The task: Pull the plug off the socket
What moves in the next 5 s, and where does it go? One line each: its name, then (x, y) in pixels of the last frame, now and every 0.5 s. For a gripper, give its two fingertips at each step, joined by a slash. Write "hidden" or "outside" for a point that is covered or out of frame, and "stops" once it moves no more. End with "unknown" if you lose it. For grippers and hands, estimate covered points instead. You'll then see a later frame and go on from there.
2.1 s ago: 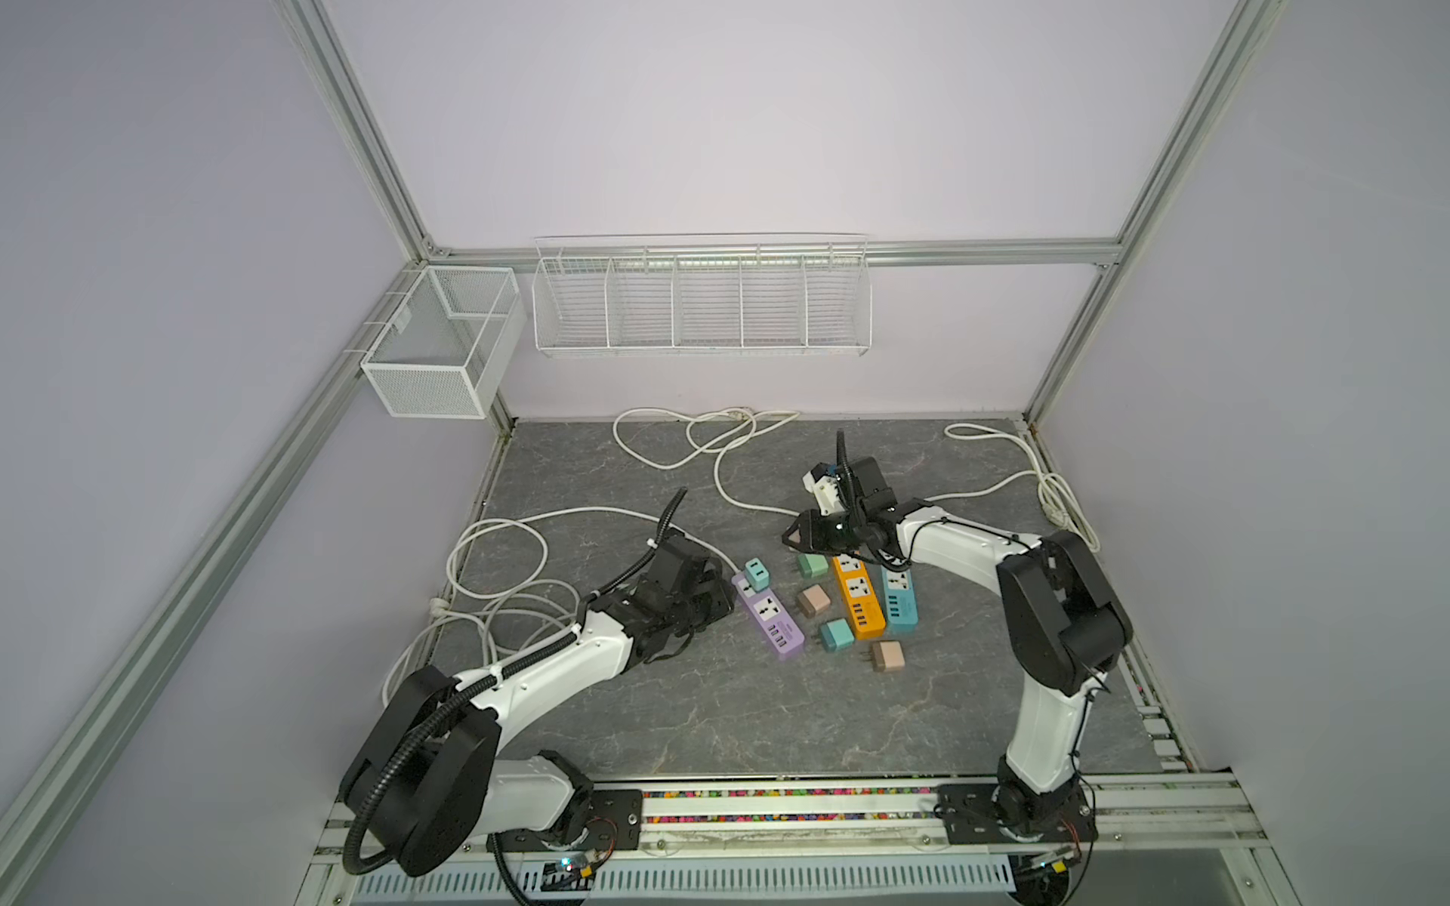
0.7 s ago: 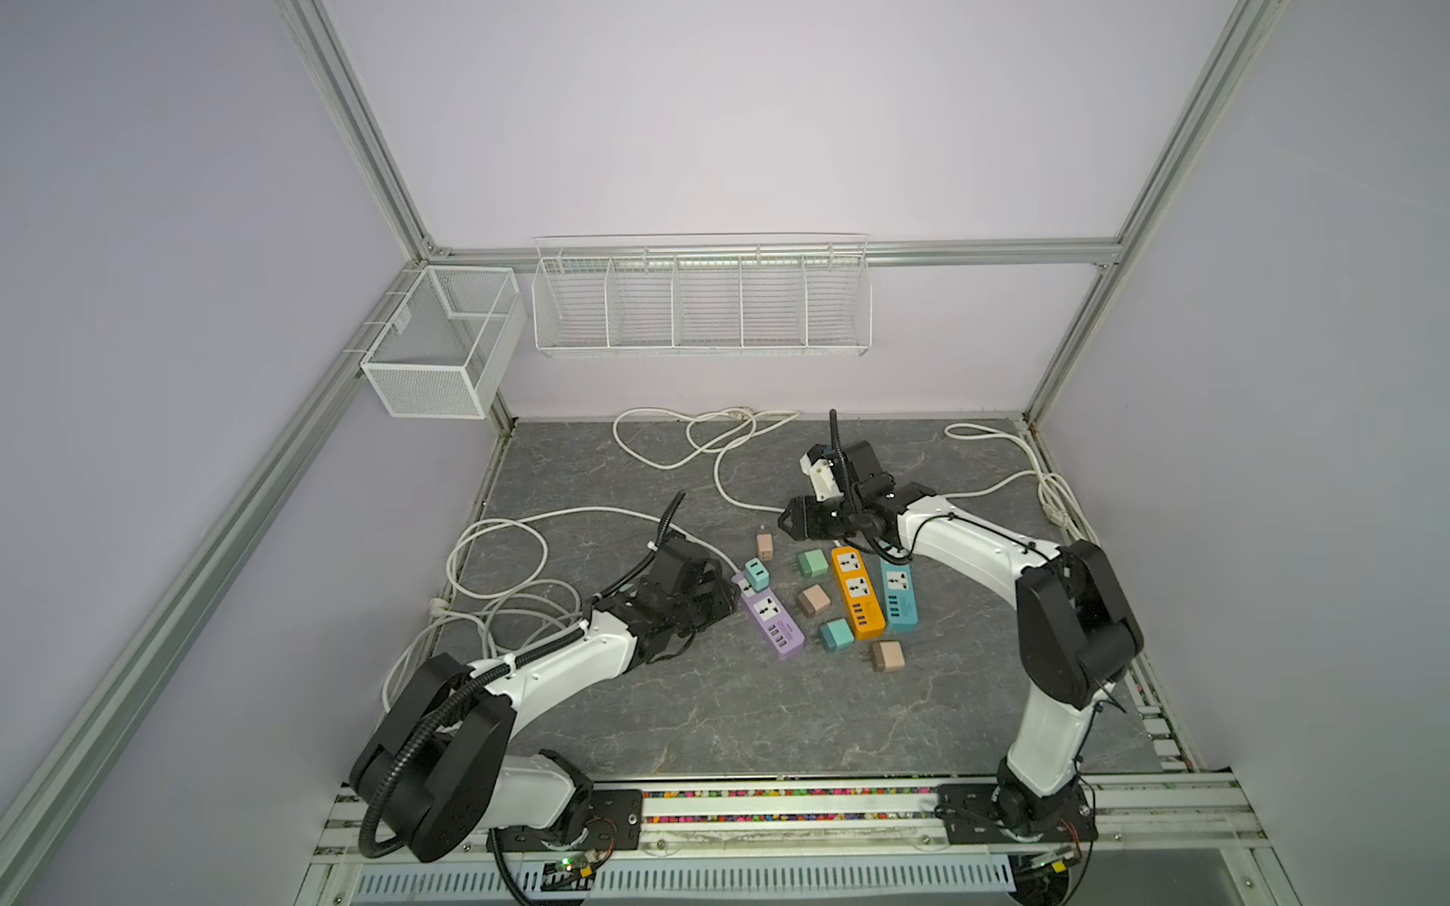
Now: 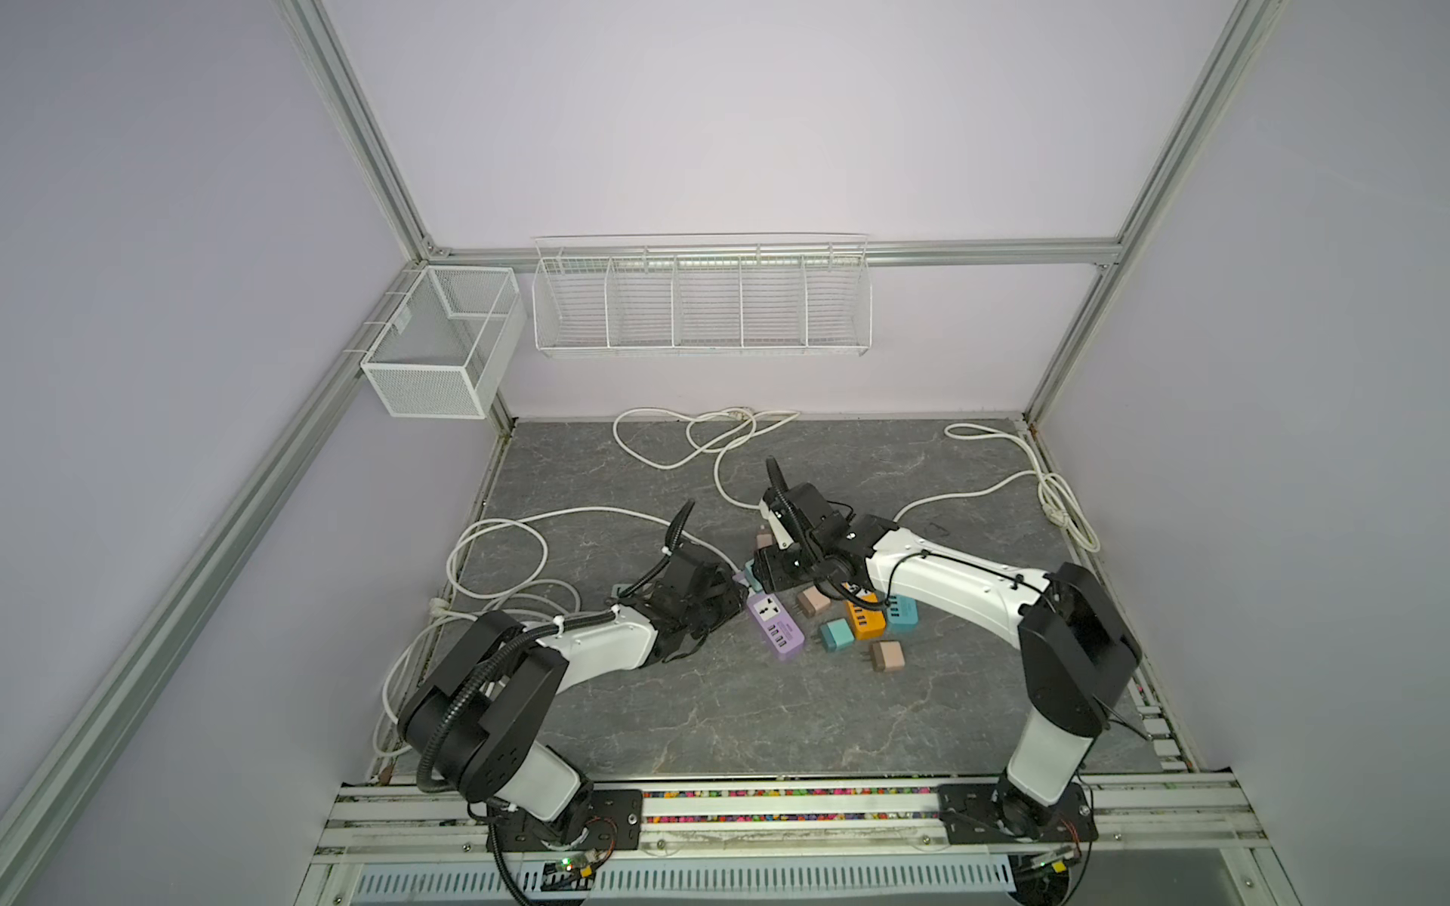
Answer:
teal plug adapter: (757, 573) hidden hidden hidden hidden hidden hidden hidden (759, 571) (786, 567) (830, 561)
right gripper: (752, 564)/(764, 587) (748, 569)/(759, 591) (747, 569)/(759, 591) (746, 569)/(759, 591) (745, 569)/(759, 591) (745, 569)/(758, 590) (745, 570)/(757, 589) (745, 571)/(757, 589) (748, 568)/(759, 588) (777, 562)/(787, 582) (821, 555)/(830, 575)

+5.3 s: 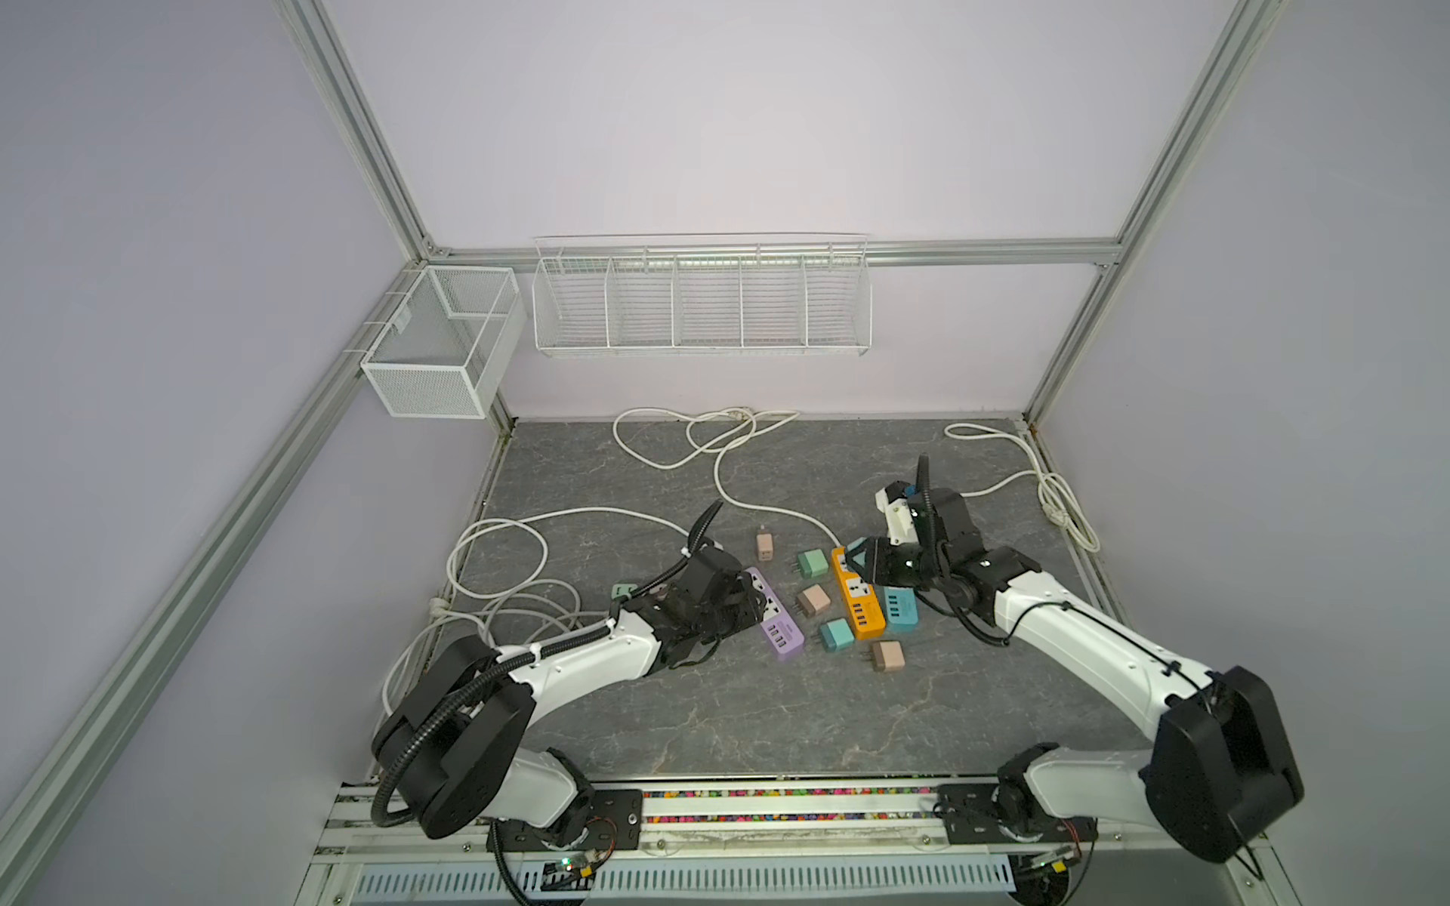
teal plug adapter: (856, 557) (918, 578) (948, 594) (942, 605) (942, 607) hidden hidden hidden hidden hidden hidden
left gripper: (759, 591)/(761, 616) (777, 602)/(774, 630) (785, 609)/(780, 638) (788, 609)/(784, 636) (786, 605)/(784, 634) (758, 586)/(754, 617) (724, 596)/(722, 626) (690, 614)/(691, 641) (655, 632)/(659, 657) stops
right gripper: (847, 550)/(856, 571) (912, 569)/(913, 592) (941, 583)/(942, 605) (936, 593)/(939, 616) (938, 591)/(942, 618) (874, 574)/(878, 601) (807, 580)/(810, 606) (740, 591)/(742, 617) (673, 602)/(673, 627) (667, 602)/(668, 626) (680, 607)/(677, 630)

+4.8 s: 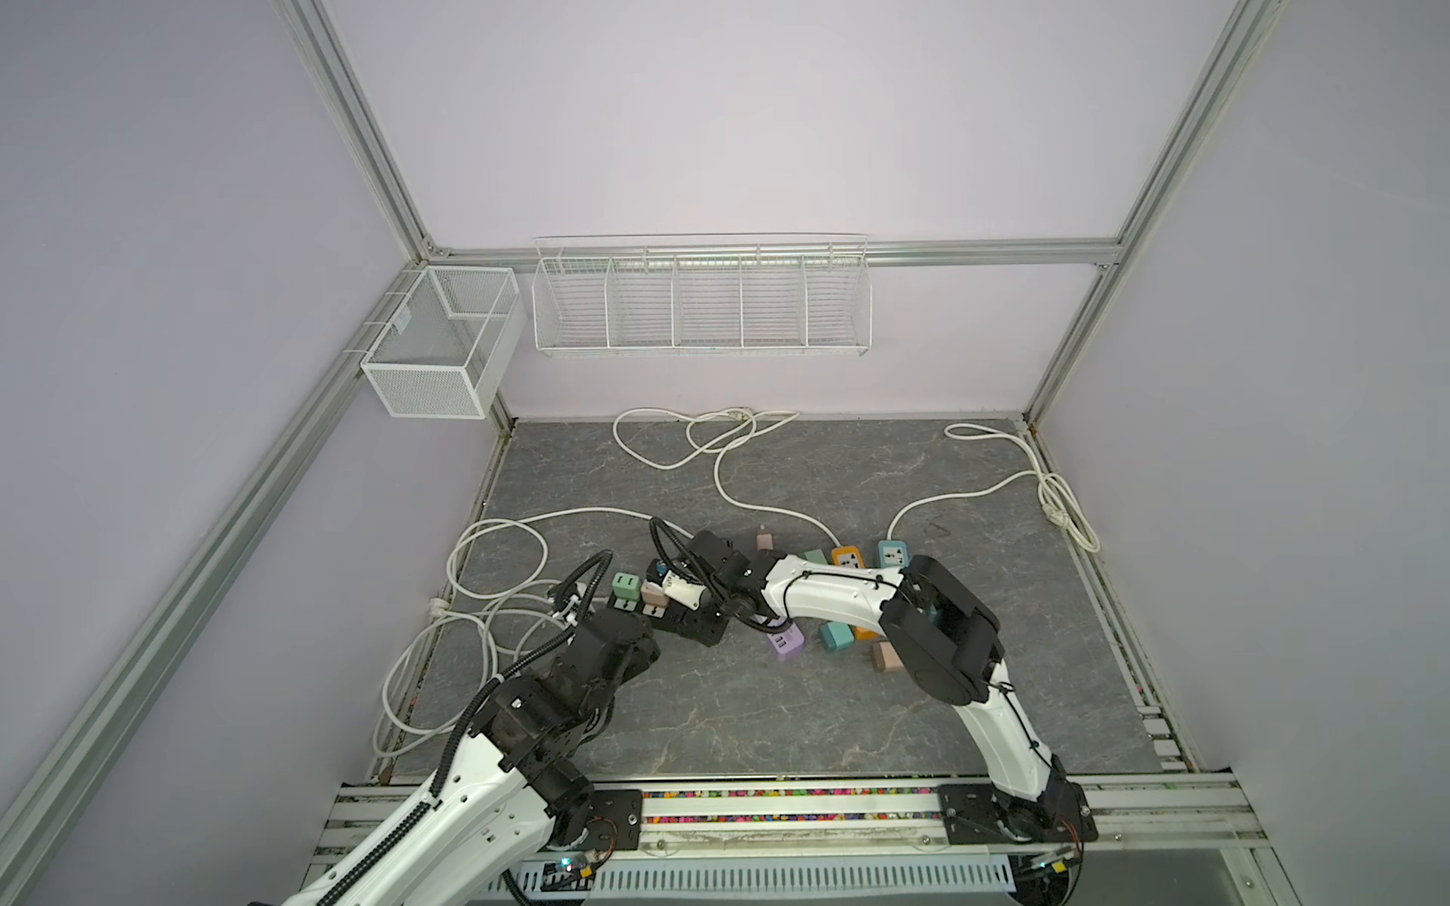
black power strip: (668, 618) (705, 630) (720, 656) (723, 663) (719, 656) stops
pink plug adapter: (655, 593) (691, 602) (708, 629) (711, 636) (713, 635) (712, 632) hidden hidden hidden hidden hidden
green plug adapter: (625, 587) (666, 589) (687, 608) stops
left gripper: (650, 632)/(655, 657) (650, 636)/(657, 661) (656, 640)/(663, 669) (662, 641)/(669, 670) (667, 637)/(674, 665) (675, 635)/(682, 660) (682, 634)/(688, 659) stops
right gripper: (664, 600)/(664, 625) (705, 616)/(696, 636) (729, 643)/(714, 661) (736, 650)/(720, 670) (734, 637)/(724, 660) (722, 627)/(713, 648) (717, 625)/(706, 644) stops

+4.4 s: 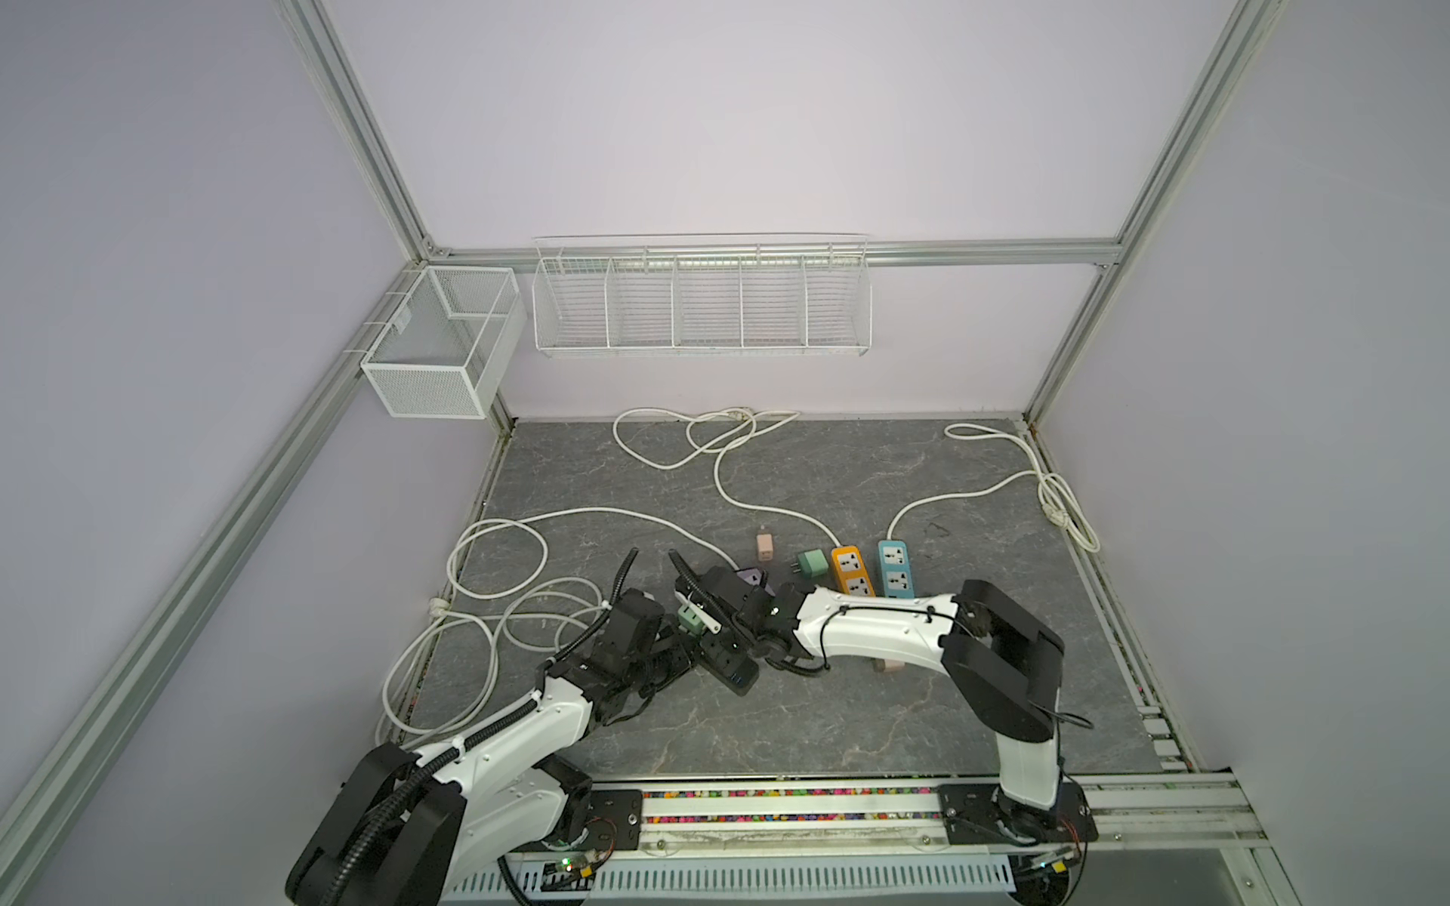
right gripper: (714, 625)/(702, 641) (717, 622)/(705, 638) (719, 619)/(708, 635) (723, 617)/(711, 633) (724, 617)/(713, 633) (723, 618)/(711, 634) (723, 618)/(712, 634) (727, 618)/(715, 634) (738, 610)/(731, 630) (772, 594)/(770, 617) (798, 620)/(796, 642)

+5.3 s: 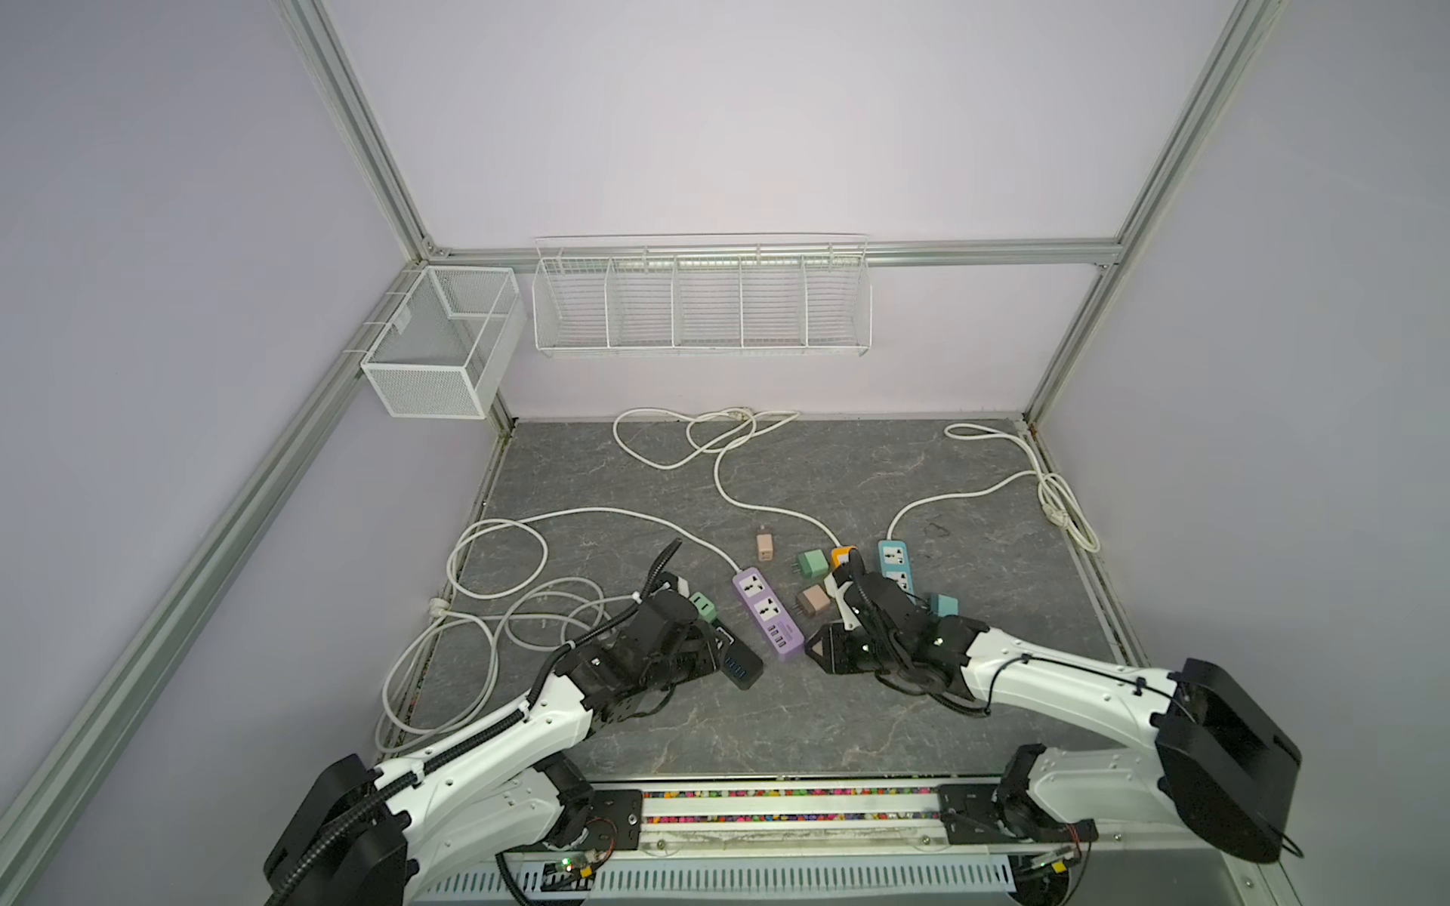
left gripper: (718, 636)/(716, 666) (725, 635)/(723, 665) (727, 633)/(725, 662) (718, 630)/(715, 660) (700, 627)/(699, 658) (675, 623)/(680, 650) (675, 622)/(681, 648) stops
right gripper: (813, 636)/(811, 659) (812, 646)/(812, 669) (807, 651)/(808, 675) (798, 646)/(804, 672) (781, 634)/(790, 661) (732, 612)/(741, 639) (713, 607)/(719, 632) (697, 602)/(701, 626) stops

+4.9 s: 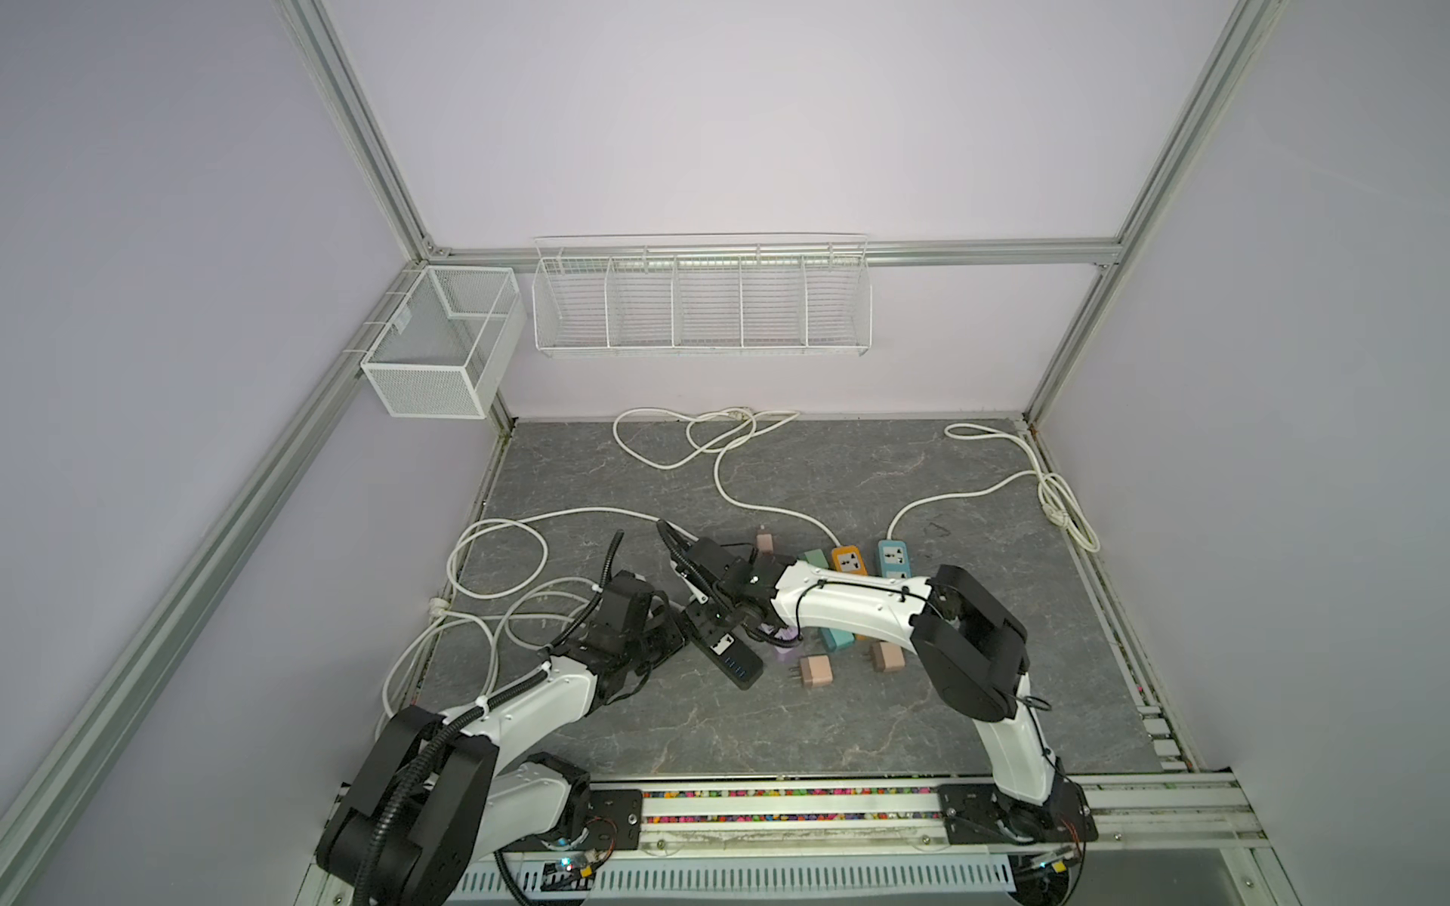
green plug adapter: hidden hidden hidden hidden hidden hidden hidden (747, 591) (801, 610) (841, 639) (858, 662)
left gripper: (684, 618)/(689, 641) (684, 618)/(689, 641) (684, 618)/(689, 641) (684, 618)/(689, 641) (684, 619)/(688, 642) (683, 620)/(687, 644) (683, 621)/(687, 646) (686, 625)/(691, 650) (698, 631)/(701, 659) (723, 637)/(720, 666) (739, 638)/(734, 668)
right gripper: (696, 600)/(691, 621) (698, 600)/(693, 621) (696, 600)/(691, 621) (694, 600)/(690, 621) (693, 600)/(688, 621) (692, 600)/(687, 621) (701, 595)/(697, 615) (742, 583)/(740, 604) (797, 601)/(794, 623) (837, 629)/(834, 650) (854, 653)/(851, 675)

